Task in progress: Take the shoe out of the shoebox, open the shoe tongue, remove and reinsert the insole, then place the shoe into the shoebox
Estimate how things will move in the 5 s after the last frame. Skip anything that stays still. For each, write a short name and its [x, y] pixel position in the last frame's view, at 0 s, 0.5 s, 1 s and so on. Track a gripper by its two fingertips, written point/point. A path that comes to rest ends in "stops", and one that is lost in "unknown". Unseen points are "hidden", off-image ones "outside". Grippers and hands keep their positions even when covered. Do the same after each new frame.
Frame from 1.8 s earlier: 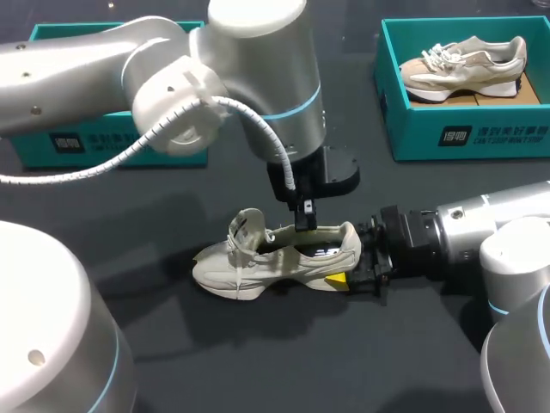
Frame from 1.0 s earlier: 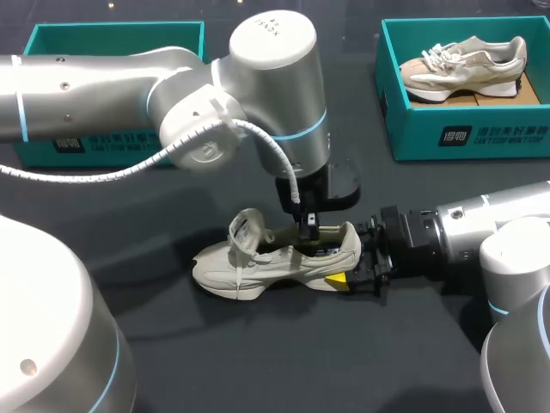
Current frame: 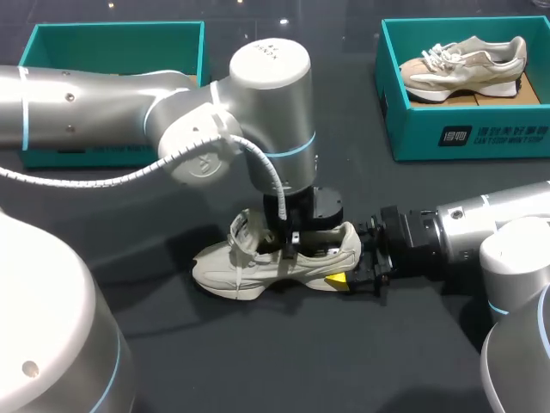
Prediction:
blue and black insole: [280, 261] [280, 261] [280, 261] [280, 260] [280, 259] [280, 257] [280, 255] [280, 251] [280, 247] [280, 244] [280, 242]
robot's left gripper: [296, 264]/[296, 265] [296, 267]/[296, 279] [296, 261]/[296, 278] [293, 261]/[294, 272] [292, 262]/[293, 272] [292, 258]/[292, 259] [288, 253]/[288, 254] [286, 249]/[286, 250] [280, 241]/[280, 242] [285, 235]/[285, 236] [283, 234]/[283, 235]

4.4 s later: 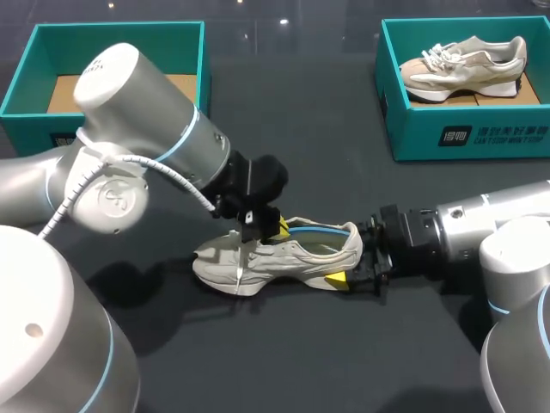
blue and black insole: [280, 244] [280, 244] [280, 238] [283, 241] [283, 241] [283, 241] [288, 238] [298, 232] [302, 235] [303, 232] [307, 222]
robot's left gripper: [285, 236]/[285, 237] [285, 233]/[285, 235] [281, 232]/[281, 233] [289, 227]/[289, 241] [303, 227]/[304, 247] [316, 232]/[319, 247] [326, 228]/[327, 230] [336, 214]/[336, 216] [328, 219]/[336, 240] [322, 221]/[329, 240] [331, 227]/[332, 230]

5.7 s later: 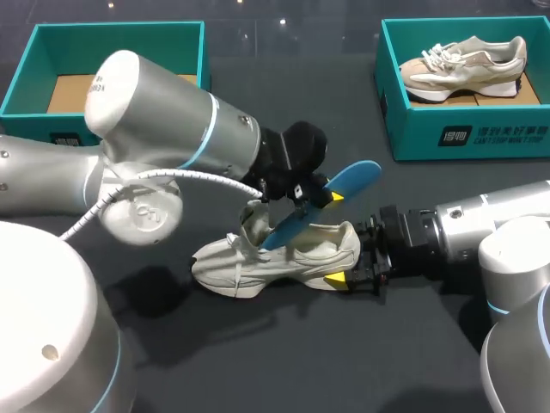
blue and black insole: [313, 209] [324, 187] [319, 179] [315, 165] [315, 141] [314, 103] [297, 118] [282, 134] [278, 156] [268, 178] [263, 188]
robot's left gripper: [338, 198]/[339, 201] [349, 183]/[350, 186] [346, 173]/[346, 175] [354, 150]/[354, 152] [338, 144]/[338, 146] [337, 90]/[337, 93] [321, 93]/[322, 95] [302, 108]/[302, 110] [300, 132]/[300, 133] [290, 151]/[290, 152] [278, 158]/[278, 160]

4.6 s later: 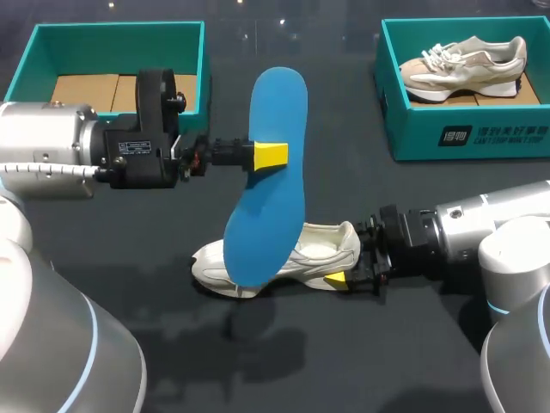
blue and black insole: [266, 180] [262, 190] [254, 194] [249, 187] stops
robot's left gripper: [286, 152]/[287, 153] [276, 161]/[277, 162] [268, 167]/[268, 168] [263, 161]/[263, 162] stops
robot's right gripper: [325, 280]/[322, 246] [325, 280]/[322, 246] [325, 280]/[322, 246] [325, 280]/[322, 246] [329, 281]/[326, 244] [352, 279]/[349, 242] [361, 266]/[361, 227] [363, 266]/[363, 225] [350, 262]/[356, 221] [343, 257]/[349, 215] [341, 245]/[345, 204]

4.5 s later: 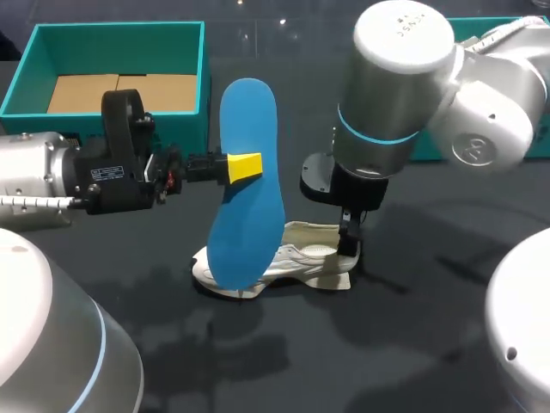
white sneaker: [275, 256] [275, 256] [275, 256] [275, 256] [275, 256] [275, 256] [275, 256] [274, 258] [274, 249] [278, 244] [283, 241]
robot's right gripper: [343, 257]/[349, 215] [341, 245]/[345, 204] [327, 240]/[329, 199] [317, 239]/[319, 199] [305, 245]/[307, 207] [305, 255]/[306, 221] [306, 250]/[306, 239] [305, 248]/[305, 246] [306, 242]/[306, 241] [311, 241]/[312, 239] [315, 241]/[316, 240]

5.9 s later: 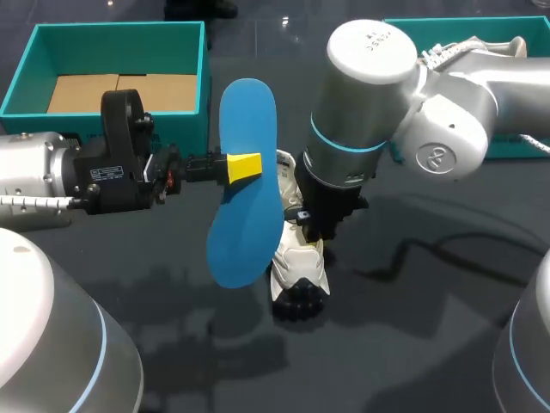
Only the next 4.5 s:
blue and black insole: [247, 186] [247, 186] [247, 186] [247, 186] [247, 186] [245, 176] [240, 158] [244, 142] [254, 137] [253, 141]
robot's left gripper: [260, 161]/[260, 162] [260, 161]/[260, 162] [260, 161]/[260, 162] [260, 161]/[260, 162] [260, 161]/[260, 162] [260, 161]/[260, 162] [250, 139]/[251, 141] [257, 141]/[258, 144] [261, 142]/[262, 146] [270, 150]/[271, 154]
robot's right gripper: [312, 248]/[314, 247] [315, 255]/[316, 255] [318, 259]/[320, 259] [300, 254]/[320, 255] [302, 231]/[345, 236] [305, 214]/[344, 226] [322, 213]/[355, 231] [327, 197]/[354, 223] [336, 180]/[358, 213] [336, 172]/[353, 209]

